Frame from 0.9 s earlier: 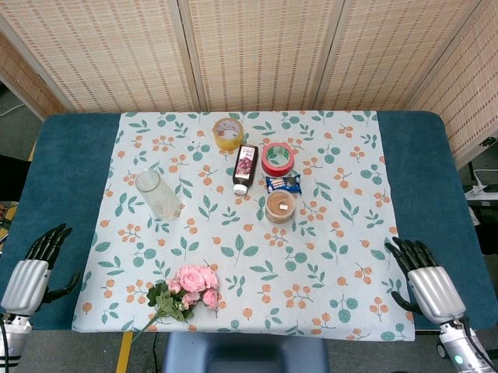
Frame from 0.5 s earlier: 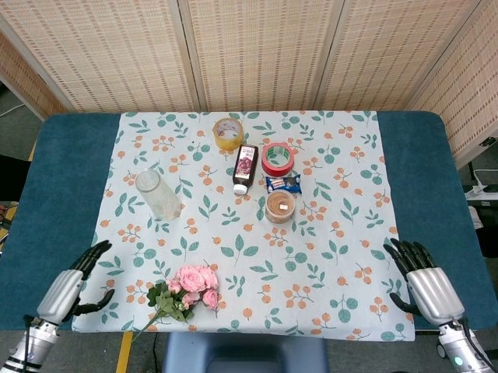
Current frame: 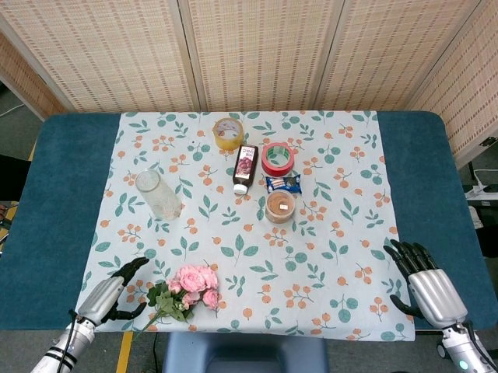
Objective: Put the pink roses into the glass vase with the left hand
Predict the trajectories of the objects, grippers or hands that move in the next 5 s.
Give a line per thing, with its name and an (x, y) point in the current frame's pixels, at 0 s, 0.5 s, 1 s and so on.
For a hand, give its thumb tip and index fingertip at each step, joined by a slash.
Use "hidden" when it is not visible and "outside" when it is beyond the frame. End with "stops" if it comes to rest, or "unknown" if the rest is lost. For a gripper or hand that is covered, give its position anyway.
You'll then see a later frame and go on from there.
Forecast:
pink rose bouquet: (183, 293) (183, 293) (184, 292) (186, 286) (188, 281) (186, 275) (162, 240) (95, 154) (109, 116) (134, 122) (146, 141)
left robot hand: (146, 303)/(149, 260) (159, 315)/(163, 274) (167, 317)/(172, 276) (173, 307)/(174, 271) (177, 299)/(177, 269) (175, 295)/(174, 270) (156, 265)/(148, 241) (114, 185)/(101, 168) (125, 149)/(115, 136) (142, 153)/(135, 140) (154, 168)/(146, 153)

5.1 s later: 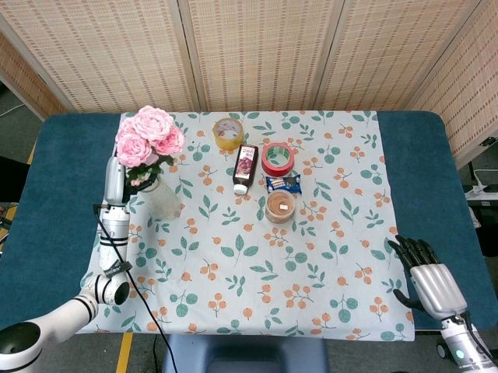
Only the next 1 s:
pink rose bouquet: (148, 145) (160, 150) (170, 174)
left robot hand: (156, 172)/(148, 156) (148, 179)/(129, 139) (122, 201)/(95, 158)

